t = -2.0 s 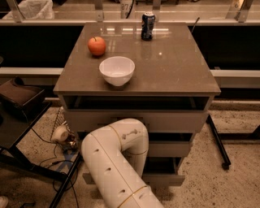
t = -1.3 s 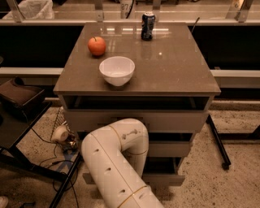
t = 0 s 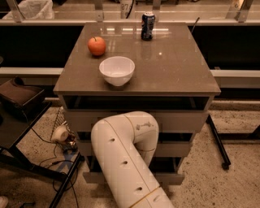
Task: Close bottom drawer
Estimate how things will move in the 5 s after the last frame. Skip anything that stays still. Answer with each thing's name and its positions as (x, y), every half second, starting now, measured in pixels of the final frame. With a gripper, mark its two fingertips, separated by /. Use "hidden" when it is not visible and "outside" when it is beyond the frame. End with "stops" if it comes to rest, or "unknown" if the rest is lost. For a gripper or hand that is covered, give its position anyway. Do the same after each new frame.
robot gripper: (132, 180)/(137, 180) (130, 178)/(135, 178) (130, 177)/(135, 177) (130, 178)/(135, 178) (131, 180)/(136, 180) (131, 181)/(136, 181) (131, 181)/(136, 181) (129, 179)/(134, 179) (127, 176)/(132, 176) stops

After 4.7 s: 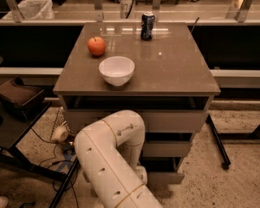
grey drawer: (134, 166) (134, 166) (134, 167) (134, 169) stops
robot gripper: (126, 175)/(131, 175) (126, 175)/(130, 175) (124, 175)/(129, 175) (123, 176)/(128, 176) (124, 177)/(129, 177) (125, 177)/(130, 177) (126, 177)/(131, 177) (126, 177)/(131, 177) (126, 179)/(131, 179) (126, 181)/(131, 181) (126, 181)/(131, 181)

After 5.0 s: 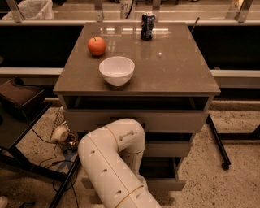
grey drawer: (134, 171) (134, 174) (134, 176) (134, 178) (133, 181) (133, 183) (133, 185) (133, 187) (133, 189) (133, 191) (133, 192)
robot gripper: (126, 181)/(131, 181) (126, 184)/(131, 184) (126, 186)/(131, 186) (125, 188)/(130, 188) (124, 193)/(129, 193) (124, 196)/(129, 196) (126, 198)/(130, 198) (127, 201)/(132, 201) (127, 203)/(132, 203) (127, 205)/(132, 205) (127, 206)/(132, 206)

